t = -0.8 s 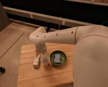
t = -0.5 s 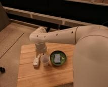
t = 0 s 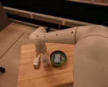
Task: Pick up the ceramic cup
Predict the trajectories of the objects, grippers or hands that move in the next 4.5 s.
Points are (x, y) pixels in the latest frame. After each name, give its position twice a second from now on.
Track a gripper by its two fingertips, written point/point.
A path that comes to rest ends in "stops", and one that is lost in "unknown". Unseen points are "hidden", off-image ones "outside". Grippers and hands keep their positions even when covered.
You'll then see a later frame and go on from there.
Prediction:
white cup: (45, 60) (45, 60) (45, 60) (45, 60) (45, 60) (45, 60) (45, 60) (44, 60) (43, 59) (43, 59)
robot's right gripper: (37, 57)/(48, 56) (37, 57)/(48, 56) (37, 57)/(48, 56) (35, 55)/(46, 53) (33, 55)/(44, 52) (35, 59)/(45, 57) (34, 62)/(44, 60) (35, 63)/(43, 61) (38, 61)/(39, 61) (38, 57)/(39, 57)

